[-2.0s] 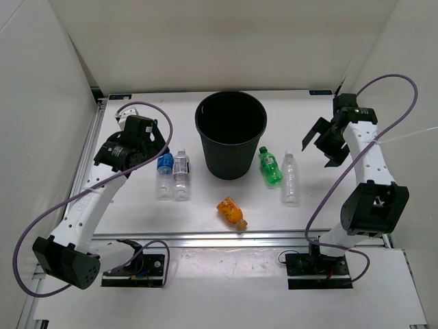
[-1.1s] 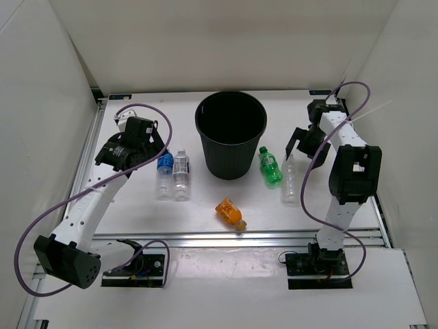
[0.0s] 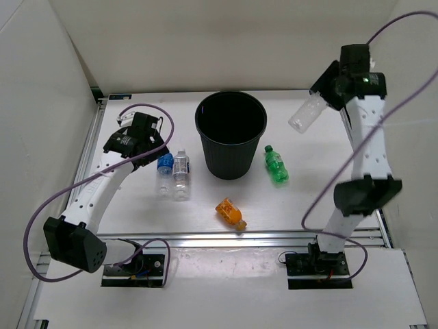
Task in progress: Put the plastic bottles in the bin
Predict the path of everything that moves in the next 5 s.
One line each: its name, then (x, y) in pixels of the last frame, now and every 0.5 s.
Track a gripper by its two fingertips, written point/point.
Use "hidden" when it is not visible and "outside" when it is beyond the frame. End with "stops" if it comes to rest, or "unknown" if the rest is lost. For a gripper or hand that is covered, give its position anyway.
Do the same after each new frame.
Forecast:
clear unlabeled bottle: (311, 109) (248, 103) (225, 139) stops
blue-label bottle: (164, 175) (164, 175) (164, 174) (163, 173) (171, 145) (204, 72) (233, 126) (236, 133) stops
green bottle: (276, 164) (275, 165) (273, 165) (276, 165) (274, 165) (276, 165) (276, 164) (276, 164) (283, 162) (275, 81) (218, 140)
robot's left gripper: (138, 164)/(160, 153) (142, 162)/(163, 150) (148, 170)/(169, 161) (154, 181)/(173, 174) (150, 162)/(161, 157) (189, 77)/(201, 72) (188, 110)/(210, 103) (151, 149)/(172, 138) (146, 163)/(167, 151) (151, 168)/(171, 156) (162, 167)/(182, 156)
robot's right gripper: (312, 91)/(326, 102) (232, 80)/(255, 85) (268, 81)/(293, 88) (271, 89)/(296, 96) (271, 93)/(297, 100) (291, 106)/(311, 121) (285, 138)/(305, 152) (267, 164)/(288, 171) (277, 168)/(291, 173) (277, 67)/(292, 76) (240, 96)/(262, 105)

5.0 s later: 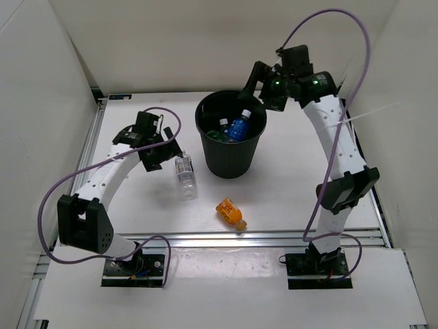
blue-label bottle: (236, 133) (237, 132) (237, 132) (239, 132) (241, 130) (242, 130) (242, 130) (224, 129) (212, 134) stops
green bottle: (218, 140) (220, 139) (220, 139) (220, 138) (223, 137) (223, 136) hidden hidden (192, 144) stops
clear white-label bottle: (185, 175) (185, 173) (185, 173) (185, 173) (185, 172) (180, 121) (222, 109) (212, 118) (198, 127) stops
black bin: (231, 133) (232, 132) (232, 132) (233, 132) (235, 130) (235, 130) (235, 130) (215, 131) (205, 136) stops
robot's left gripper: (162, 167)/(182, 156) (184, 172)/(205, 166) (180, 168)/(201, 163) (173, 169)/(195, 164) (179, 180)/(192, 178) (172, 137)/(187, 131) (212, 104)/(230, 98) (165, 107)/(188, 98) (136, 127)/(158, 113) (127, 164)/(149, 150) (127, 172)/(150, 158)
robot's right gripper: (240, 96)/(262, 105) (271, 82)/(292, 93) (276, 87)/(296, 99) (273, 89)/(293, 101) (272, 94)/(292, 106) (272, 97)/(292, 108) (272, 100)/(292, 111) (272, 117)/(294, 125) (235, 193)/(254, 180) (233, 224)/(248, 208) (223, 220)/(235, 209)

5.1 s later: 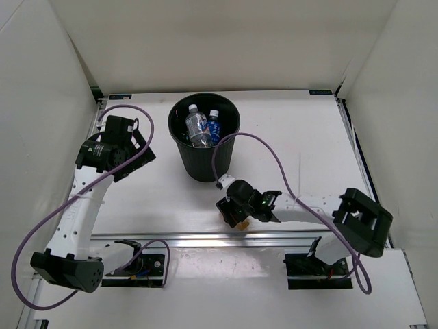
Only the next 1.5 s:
orange bottle: (233, 215) (228, 157) (220, 131) (218, 140)
robot's left gripper: (127, 173)/(150, 159) (125, 174)/(147, 160) (133, 164)/(154, 150) (143, 163)/(162, 149)
robot's right gripper: (225, 219)/(237, 209) (216, 160)/(232, 148) (205, 119)/(228, 108) (254, 97)/(282, 99)

